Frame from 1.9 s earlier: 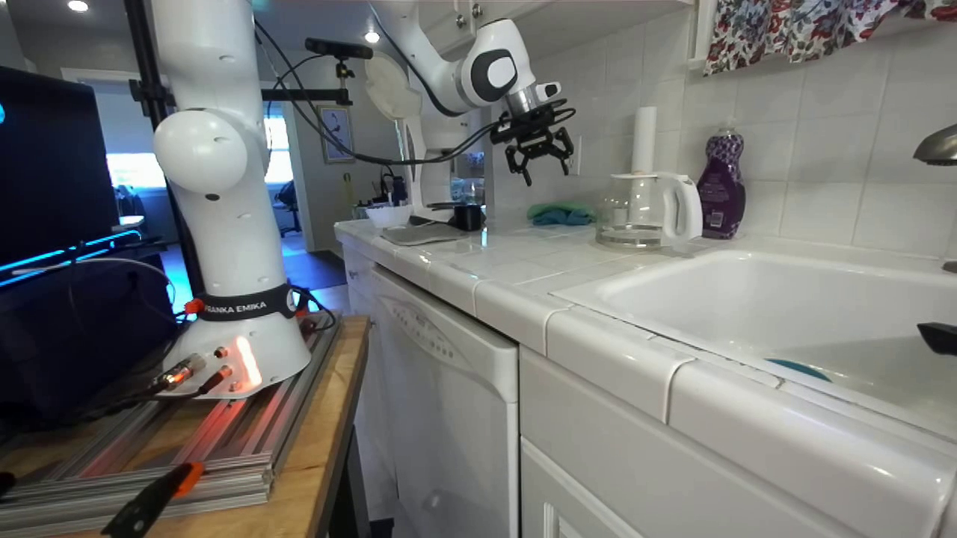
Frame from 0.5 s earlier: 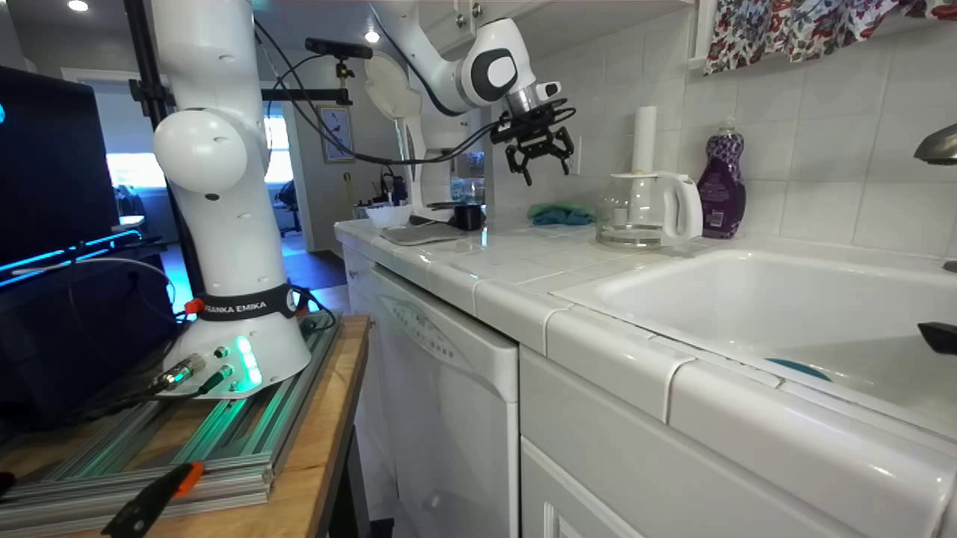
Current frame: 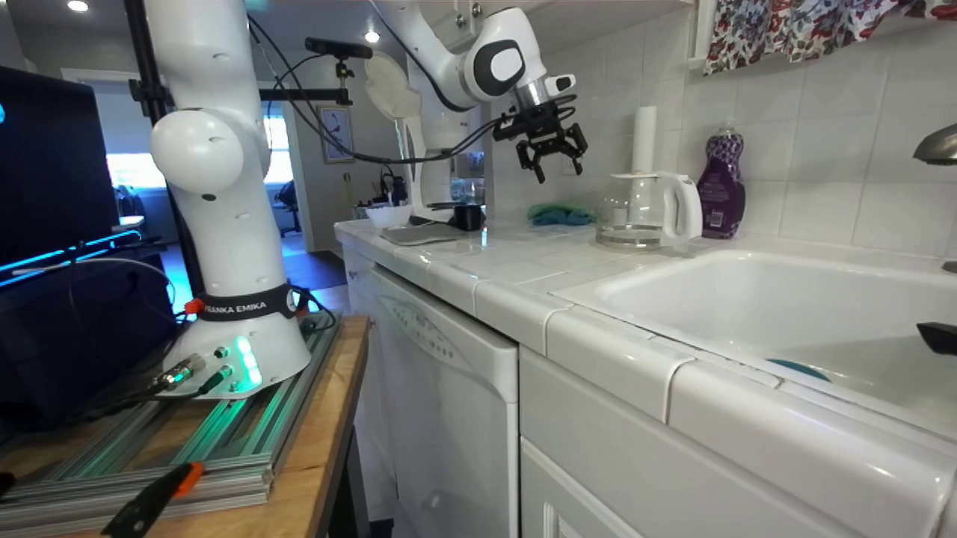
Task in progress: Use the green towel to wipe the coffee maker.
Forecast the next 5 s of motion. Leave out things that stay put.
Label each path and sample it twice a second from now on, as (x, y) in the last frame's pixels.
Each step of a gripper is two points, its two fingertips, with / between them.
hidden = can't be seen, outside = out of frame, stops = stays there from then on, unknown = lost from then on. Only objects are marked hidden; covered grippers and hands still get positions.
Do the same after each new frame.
gripper: (579, 173)/(544, 181) (579, 173)/(546, 180) (584, 178)/(554, 181) (576, 181)/(544, 185) (582, 186)/(550, 190) (571, 195)/(540, 197) (577, 200)/(548, 201) (572, 204)/(559, 204) (567, 204)/(565, 204) (569, 201)/(567, 201) (571, 196)/(569, 196)

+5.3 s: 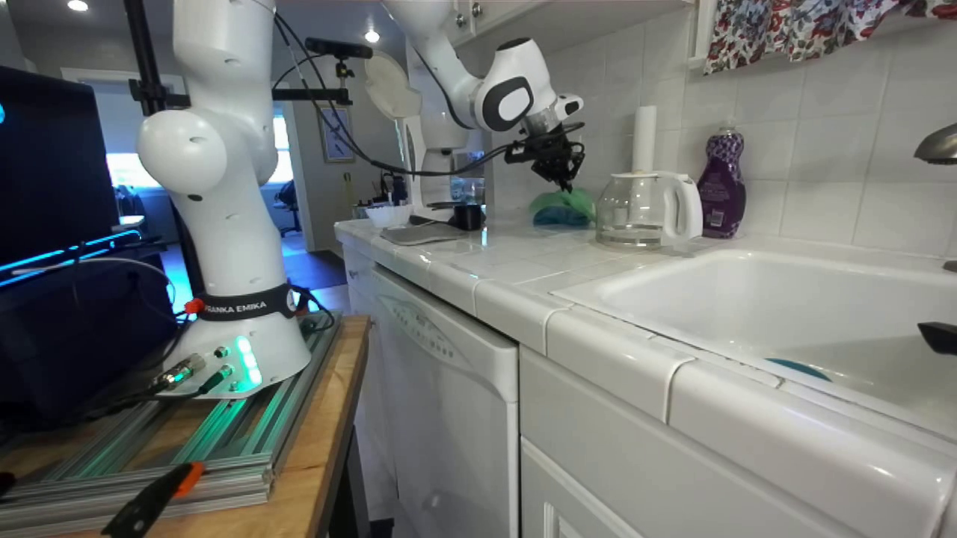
green towel: (562, 202) (552, 191) (536, 176) (536, 149) (541, 142) (555, 137) (586, 128) (609, 127) (632, 125) (641, 130) (633, 142)
gripper: (569, 192)/(567, 192) (552, 176)/(550, 177) (534, 159)/(532, 160) (534, 125)/(533, 126) (537, 122)/(536, 123) (546, 117)/(546, 118) (582, 106)/(582, 107) (613, 107)/(612, 107) (636, 97)/(635, 96) (637, 112)/(636, 111) (629, 126)/(629, 125)

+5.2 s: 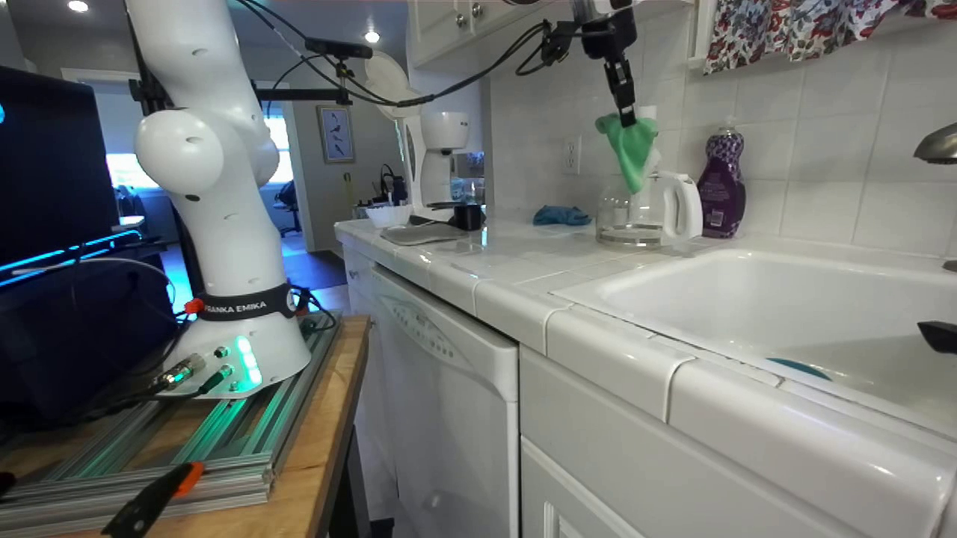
green towel: (630, 146) (640, 157) (642, 165) (639, 169) (626, 171) (616, 171) (625, 167) (641, 164) (641, 166) (635, 164) (643, 157)
gripper: (630, 125)/(629, 124) (635, 133)/(635, 132) (649, 149)/(649, 147) (640, 166)/(639, 165) (626, 168)/(626, 167) (614, 168)/(614, 167) (627, 167)/(626, 166) (648, 165)/(648, 164) (650, 165)/(649, 164) (638, 164)/(637, 163) (649, 145)/(648, 144)

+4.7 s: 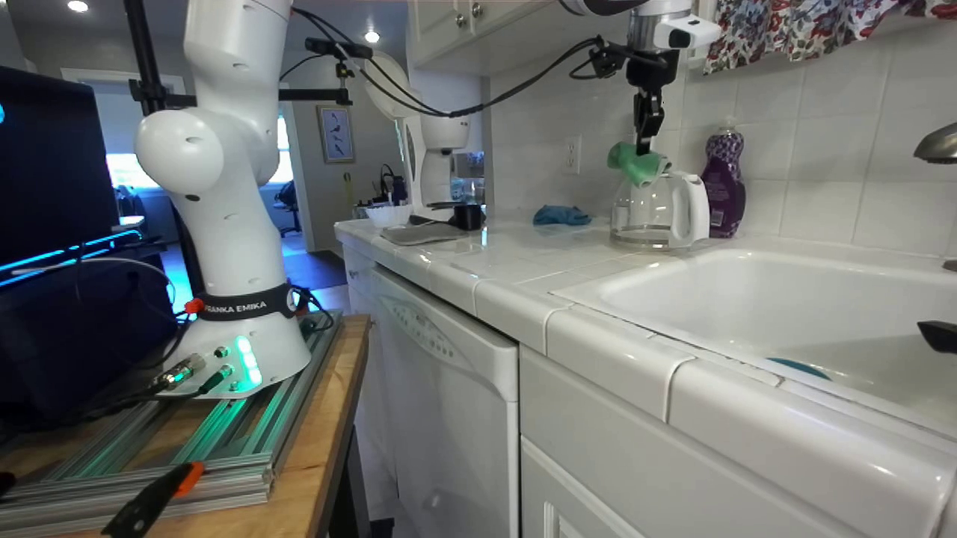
green towel: (636, 161) (650, 153) (662, 155) (670, 162) (671, 169) (647, 173) (622, 178) (619, 177) (630, 173) (642, 170) (672, 165)
gripper: (643, 156)/(642, 155) (656, 142)/(655, 141) (667, 146)/(667, 145) (676, 156)/(676, 155) (675, 158)/(675, 157) (634, 167)/(634, 166) (617, 167)/(617, 166) (625, 155)/(624, 154) (646, 142)/(645, 141) (653, 164)/(652, 162) (656, 159)/(656, 158)

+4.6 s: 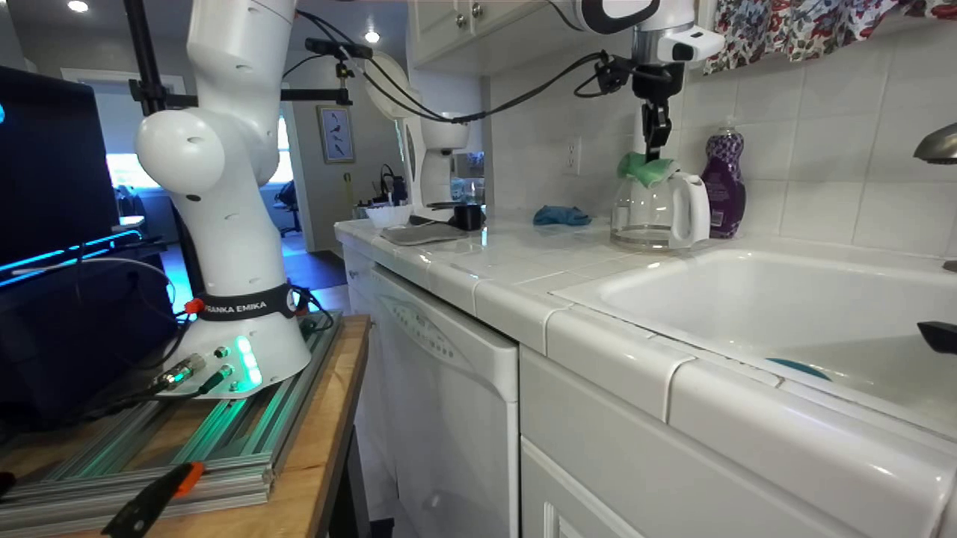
green towel: (644, 169) (679, 164) (714, 159) (749, 154) (796, 149) (842, 144) (864, 158) (816, 224) (769, 289) (734, 340) (726, 357)
gripper: (653, 165)/(652, 164) (659, 155)/(659, 154) (703, 133)/(703, 132) (753, 122)/(755, 120) (853, 81)/(857, 78) (866, 72)/(870, 69) (885, 97)/(892, 93) (778, 199)/(785, 197) (748, 261)/(754, 259) (757, 296)/(763, 294) (749, 327)/(755, 326)

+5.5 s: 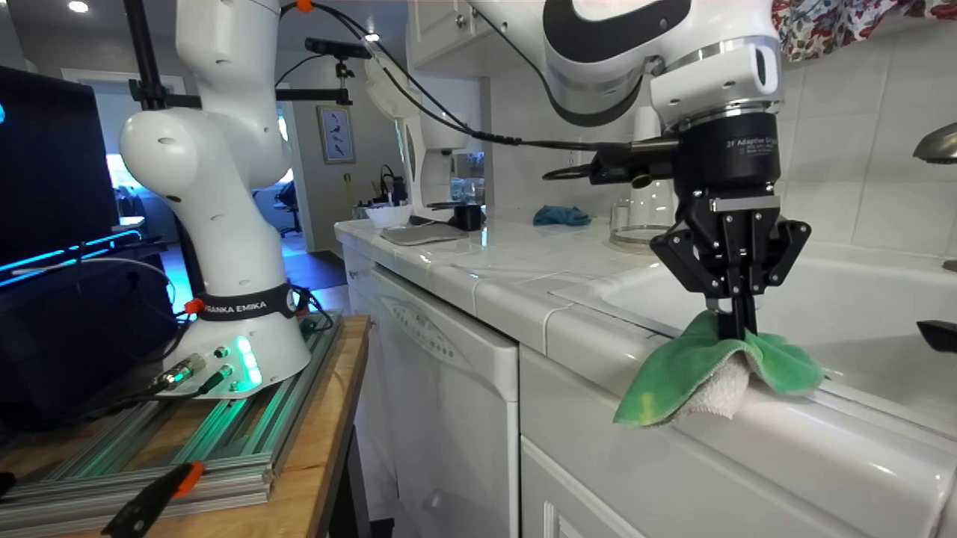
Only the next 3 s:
gripper: (736, 342)/(742, 341) (719, 348)/(726, 348) (699, 340)/(753, 339) (703, 271)/(800, 261) (709, 249)/(805, 236) stops

